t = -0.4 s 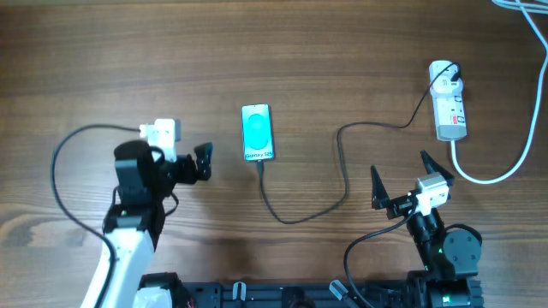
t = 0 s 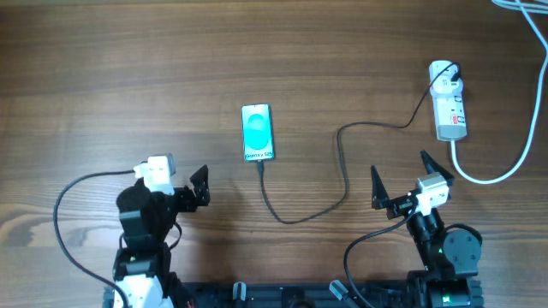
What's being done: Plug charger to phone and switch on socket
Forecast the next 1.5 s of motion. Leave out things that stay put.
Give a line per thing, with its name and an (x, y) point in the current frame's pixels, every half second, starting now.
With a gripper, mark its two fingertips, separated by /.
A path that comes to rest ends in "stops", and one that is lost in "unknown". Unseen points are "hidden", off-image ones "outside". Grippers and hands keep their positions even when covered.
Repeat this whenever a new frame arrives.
robot's left gripper: (168, 169)/(206, 168) (163, 174)/(202, 173) (156, 162)/(199, 166) (156, 161)/(199, 166)

